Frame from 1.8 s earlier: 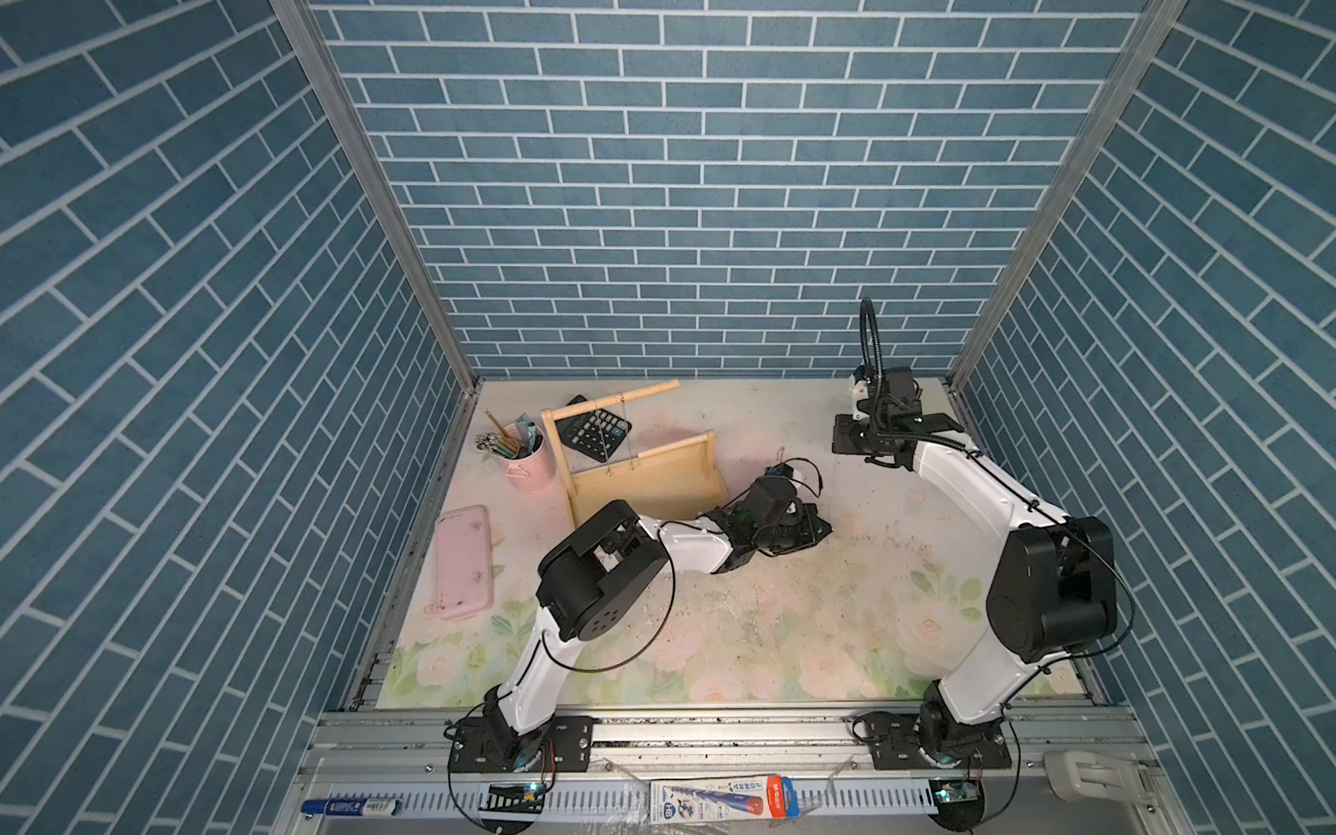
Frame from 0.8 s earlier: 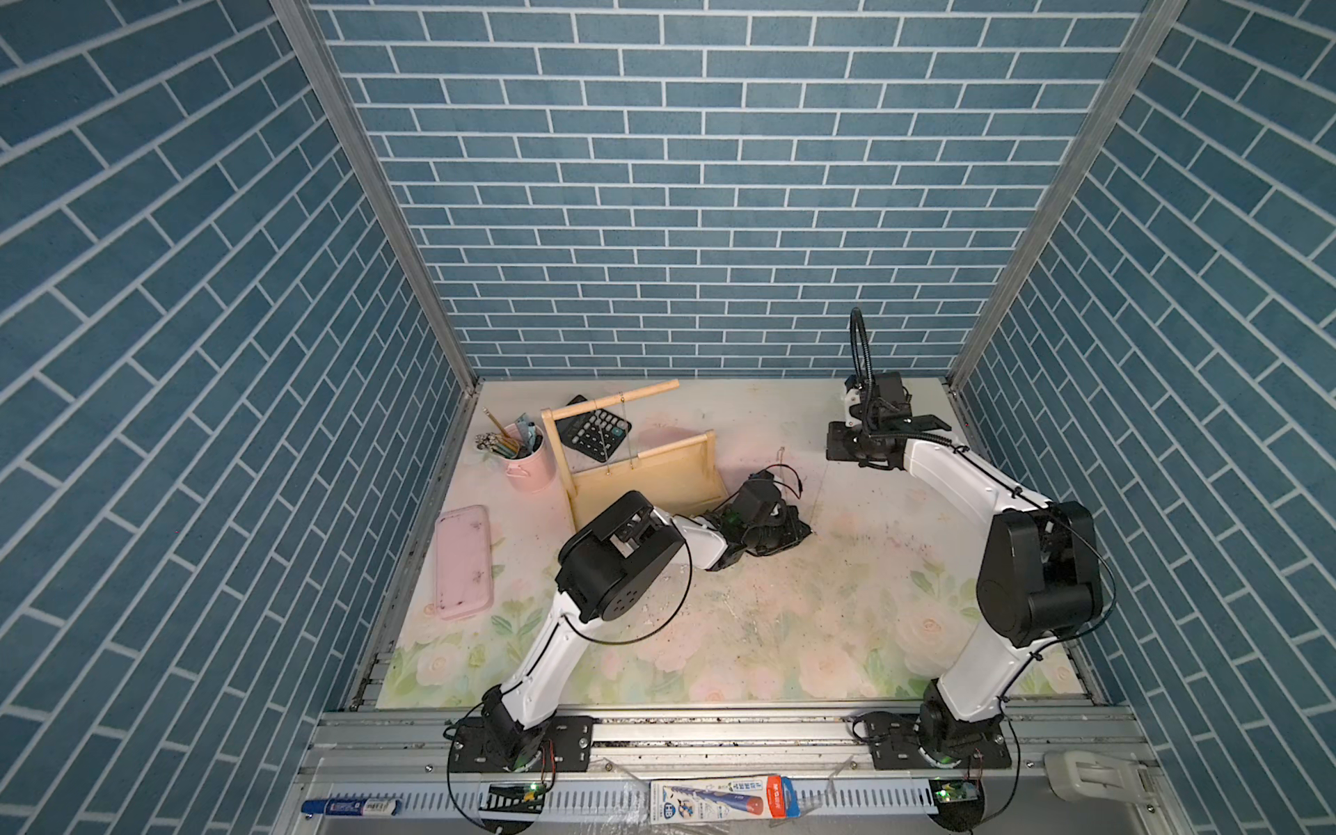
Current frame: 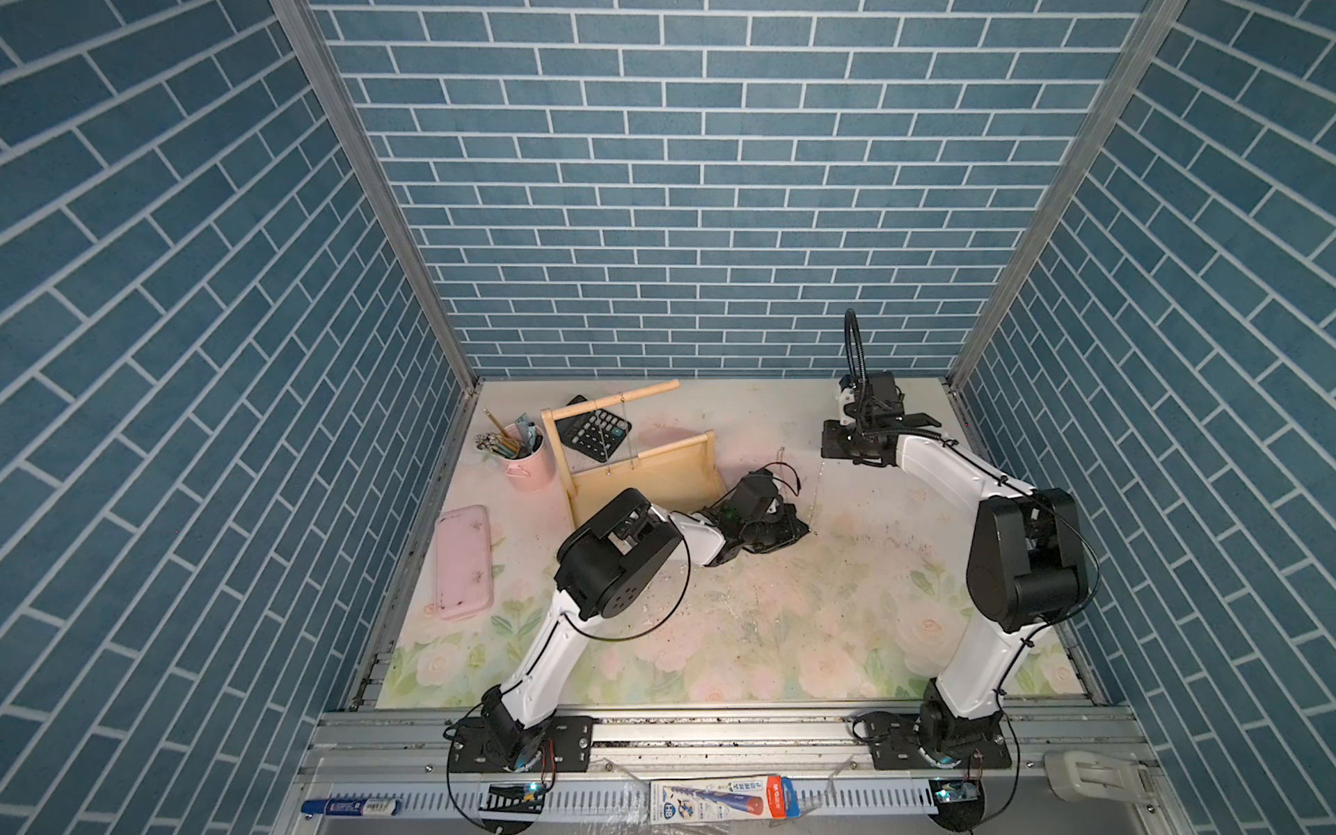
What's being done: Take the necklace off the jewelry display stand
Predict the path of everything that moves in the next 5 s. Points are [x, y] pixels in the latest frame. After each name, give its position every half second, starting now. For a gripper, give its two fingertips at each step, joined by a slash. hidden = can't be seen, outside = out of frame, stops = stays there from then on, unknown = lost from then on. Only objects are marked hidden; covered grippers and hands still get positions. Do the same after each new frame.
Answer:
robot's left gripper: [806, 530]/[807, 530] [805, 529]/[806, 529] [803, 530]/[806, 529] [802, 529]/[810, 526] [802, 502]/[818, 499] [803, 506]/[816, 506] [806, 511]/[816, 513] [807, 513]/[813, 516] [807, 515]/[811, 517] stops

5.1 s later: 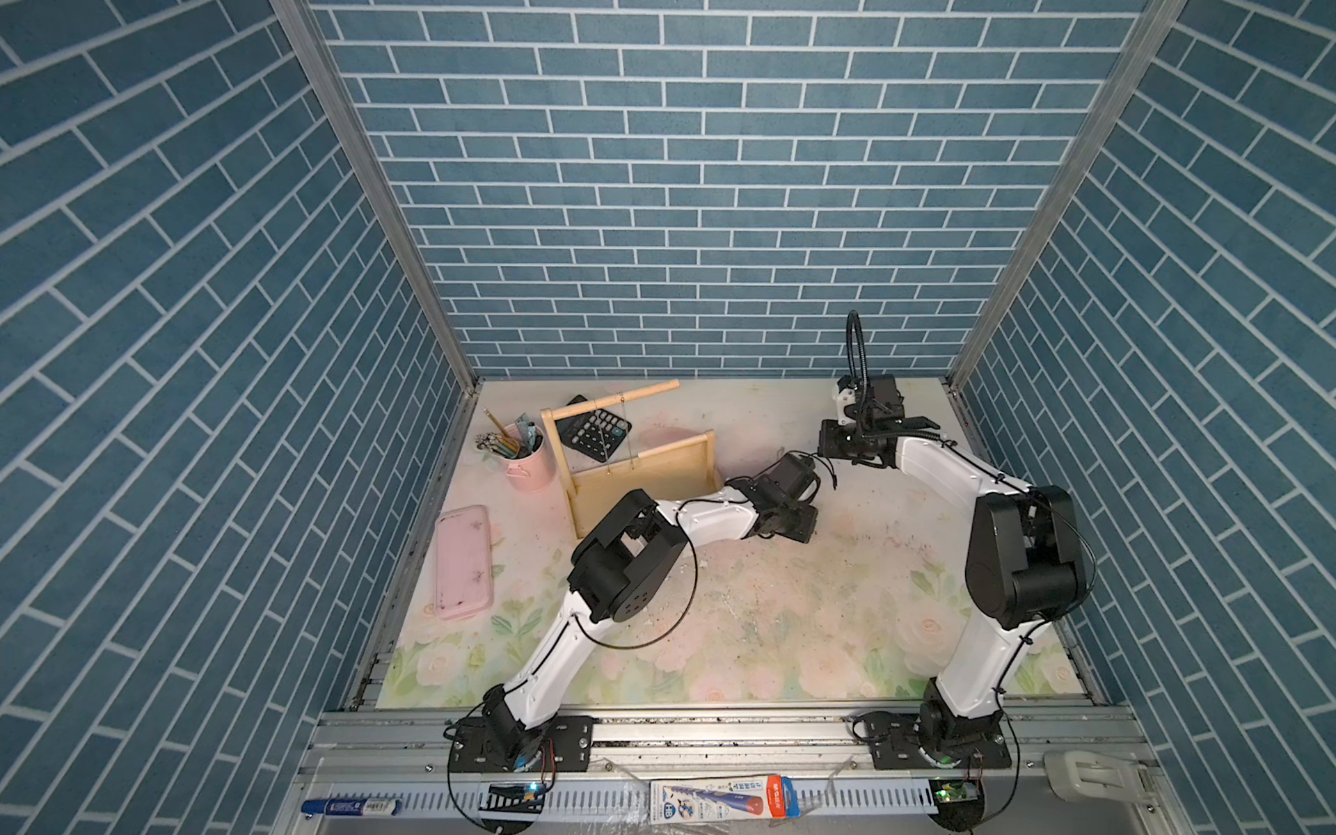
robot's left gripper: [804, 525]/[807, 526] [803, 526]/[806, 527] [801, 528]/[805, 529] [799, 529]/[803, 530] [799, 529]/[803, 530] [799, 530]/[803, 530] [799, 530]/[802, 531] [798, 530]/[802, 531] [797, 535]/[803, 536] [802, 519]/[814, 521] [776, 507]/[809, 510]
robot's right gripper: [819, 442]/[820, 442] [812, 446]/[812, 446] [802, 449]/[803, 450] [797, 451]/[797, 451] [794, 455]/[795, 455] [792, 459]/[792, 459] [789, 453]/[793, 454] [783, 455]/[800, 457] [777, 452]/[801, 456] [778, 445]/[806, 452] [775, 437]/[800, 446]

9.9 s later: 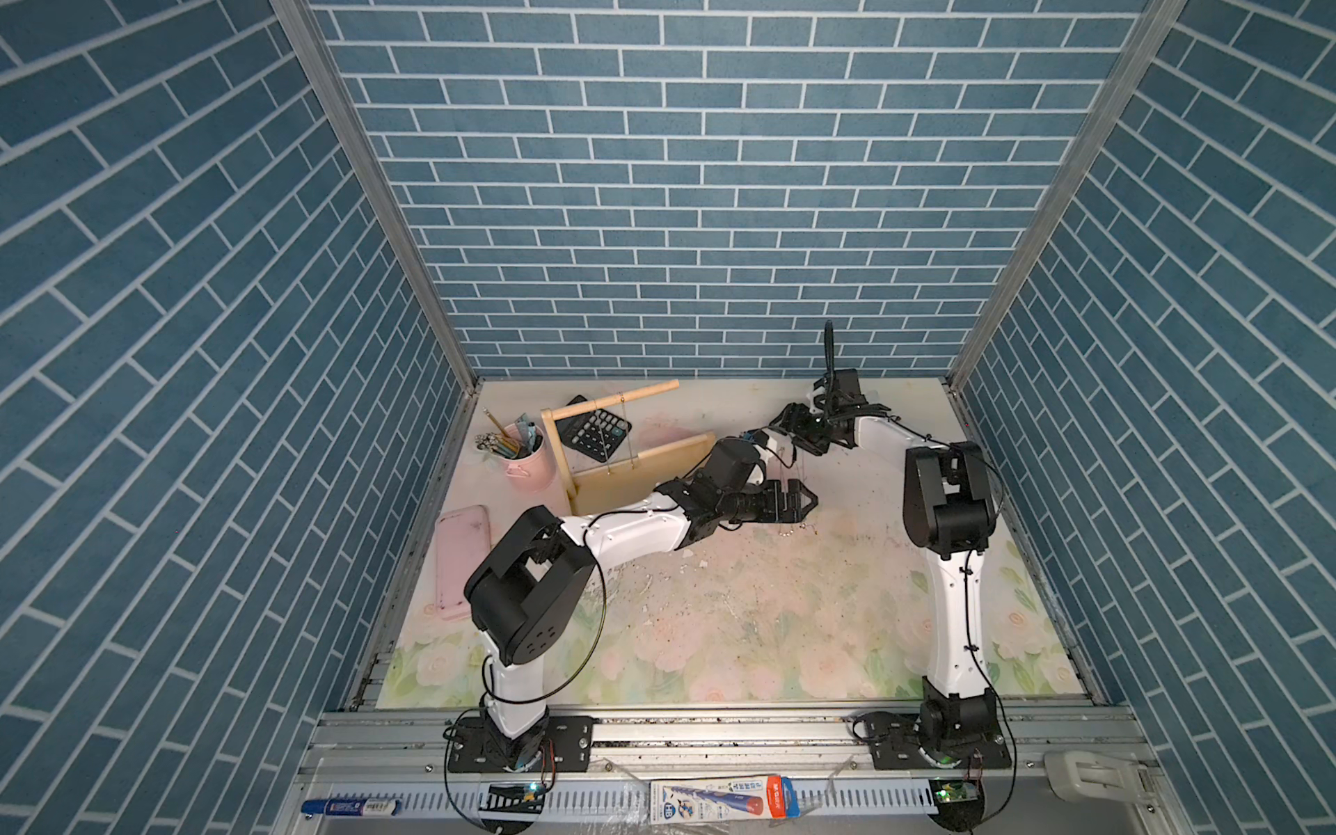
robot's left gripper: [774, 502]/[816, 501] [774, 496]/[818, 497] [775, 459]/[823, 469] [709, 416]/[764, 433] [610, 422]/[662, 416] [586, 459]/[630, 441] [575, 460]/[608, 432] [574, 462]/[603, 433] stops
robot's right gripper: [768, 426]/[789, 440] [778, 410]/[801, 425] [793, 393]/[819, 405] [776, 367]/[806, 376] [726, 375]/[757, 378] [699, 390]/[729, 389] [667, 399]/[693, 397] [641, 396]/[666, 392] [627, 410]/[648, 406] [619, 408]/[635, 405] [615, 410]/[623, 408]

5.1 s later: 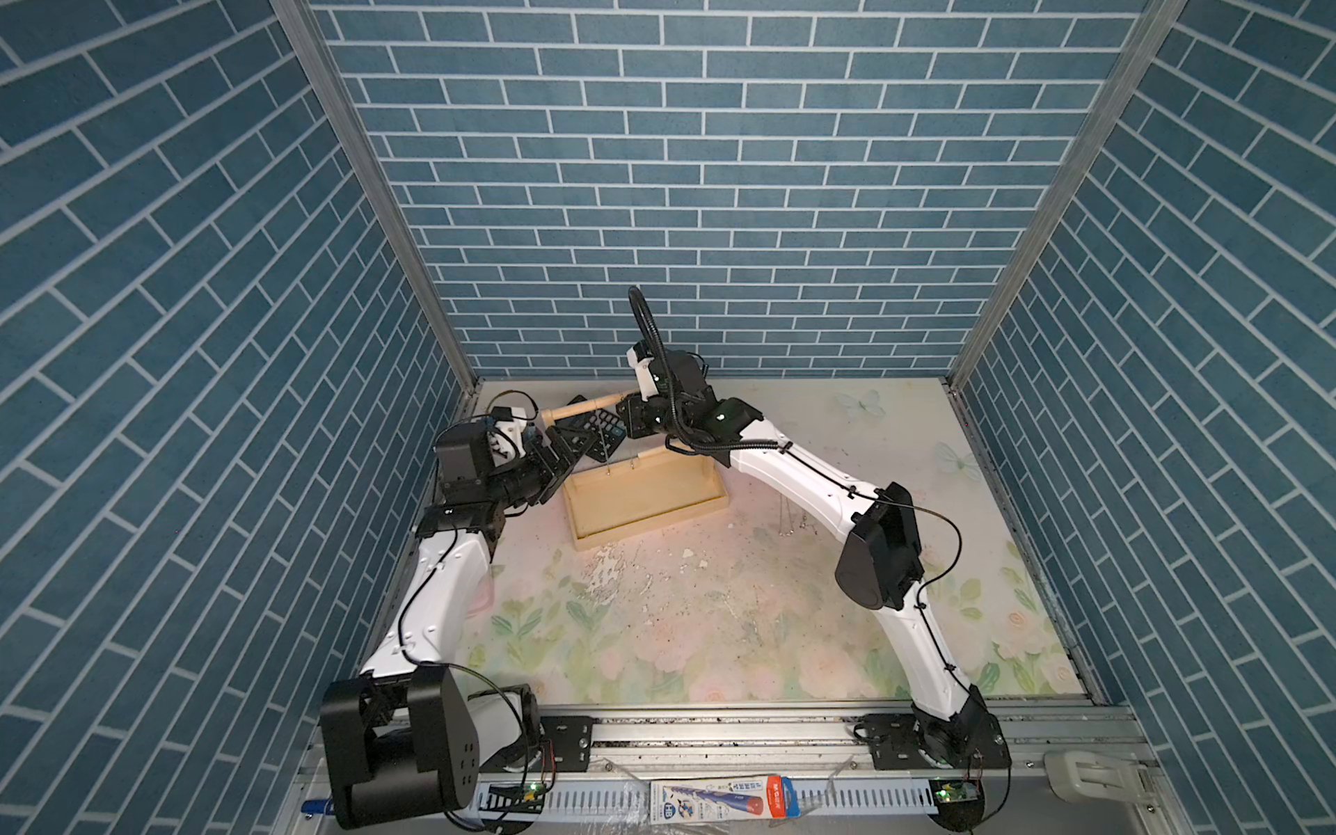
thin necklace with small pendant: [628, 434] [628, 434] [628, 434] [630, 433] [633, 429] [640, 426] [651, 424] [664, 421] [675, 415] [687, 407] [711, 409]
robot's left gripper: [572, 464]/[593, 435] [572, 463]/[593, 434] [573, 466]/[594, 437] [573, 466]/[594, 437] [574, 466]/[595, 437] [579, 467]/[600, 439] [586, 471]/[609, 445] [591, 473]/[615, 448] [593, 474]/[618, 449] [597, 475]/[622, 451] [634, 459]/[668, 444]
robot's right gripper: [614, 409]/[622, 407] [617, 408]/[619, 408] [617, 407]/[618, 407] [618, 406]/[619, 405] [622, 396]/[623, 396] [631, 382]/[631, 382] [648, 378]/[648, 378] [665, 371]/[665, 371] [674, 360]/[675, 360] [687, 341]/[688, 341] [706, 339]/[707, 339]

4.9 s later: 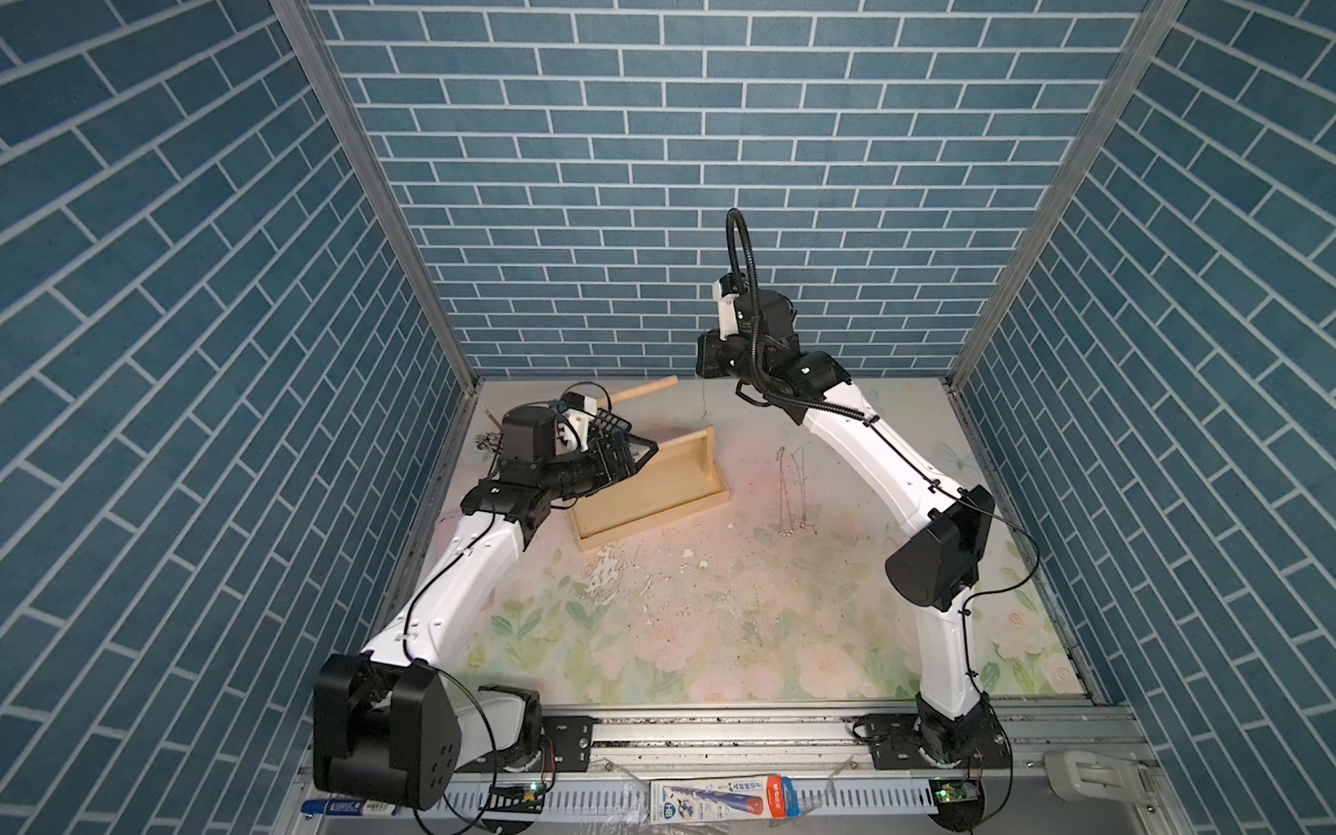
thin necklace with small pendant: [704, 409] [739, 411] [765, 414] [782, 419] [792, 422] [793, 422] [795, 422] stops
robot's left gripper: [624, 464]/[656, 447] [677, 458]/[713, 446] [726, 442]/[762, 433] [752, 429]/[785, 427] [769, 430]/[793, 431] [782, 421]/[795, 422] [789, 421]/[801, 423] [794, 427]/[805, 428] [796, 428]/[806, 429] stops
robot's right gripper: [699, 340]/[700, 340] [736, 333]/[737, 333] [767, 334]/[768, 334] [785, 339]/[786, 339] [794, 341]/[795, 341] [795, 342]/[796, 342] [796, 342]/[796, 342] stops

